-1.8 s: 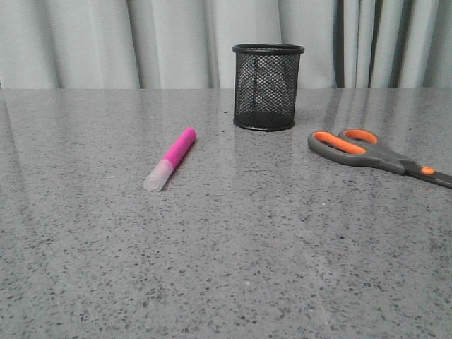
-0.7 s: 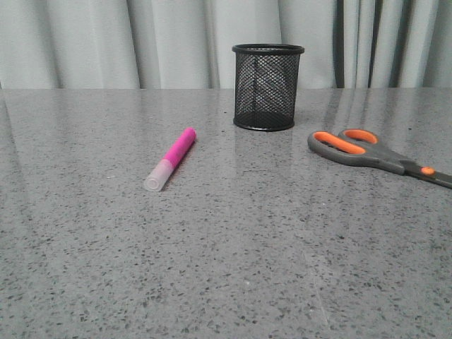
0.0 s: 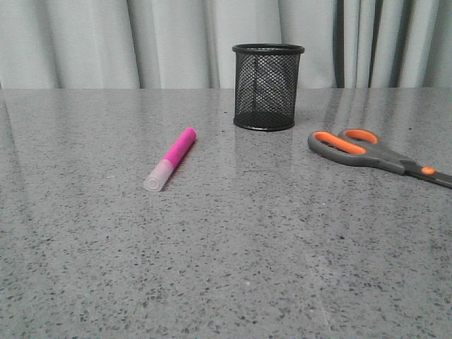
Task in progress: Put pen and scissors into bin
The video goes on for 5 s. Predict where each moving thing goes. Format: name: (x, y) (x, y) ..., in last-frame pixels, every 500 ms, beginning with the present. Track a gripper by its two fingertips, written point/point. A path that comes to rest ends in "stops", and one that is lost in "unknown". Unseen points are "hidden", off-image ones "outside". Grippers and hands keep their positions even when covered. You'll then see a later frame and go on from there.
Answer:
pink pen with clear cap: (171, 159) (171, 159) (171, 159) (171, 159) (171, 159) (171, 159) (171, 159) (168, 156) hidden (249, 3) (253, 29)
robot's left gripper: outside outside outside outside (15, 61)/(33, 46) (144, 128)/(166, 128) (175, 146)/(197, 151) (179, 158)/(185, 159) (234, 41)/(241, 42) outside outside

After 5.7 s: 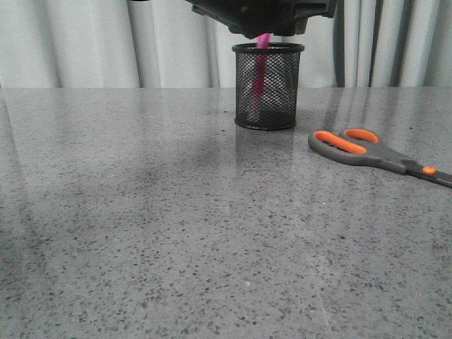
grey and orange scissors: (379, 155) (379, 155) (379, 155) (379, 155) (379, 155) (379, 155) (379, 155) (354, 112) (323, 60) (292, 7) (285, 25)
robot's left gripper: (295, 24)/(320, 24) outside outside outside stops
robot's right gripper: outside outside outside (404, 103)/(436, 96) (395, 160)/(423, 145) (383, 169)/(410, 153) (388, 166)/(405, 157) (385, 127)/(398, 121) outside outside (254, 6)/(269, 5)

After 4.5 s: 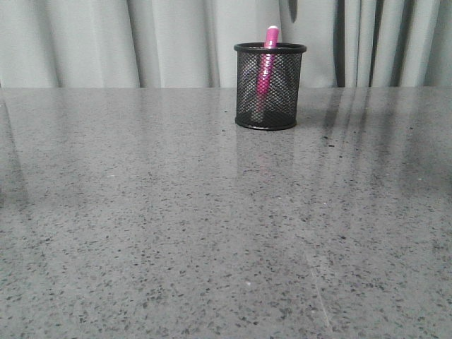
grey and orange scissors: (292, 7) (285, 25) (277, 42) (272, 49) (270, 49) stops
robot's right gripper: outside (254, 6)/(269, 5) (260, 30)/(275, 29) (257, 21)/(281, 20) outside outside stops

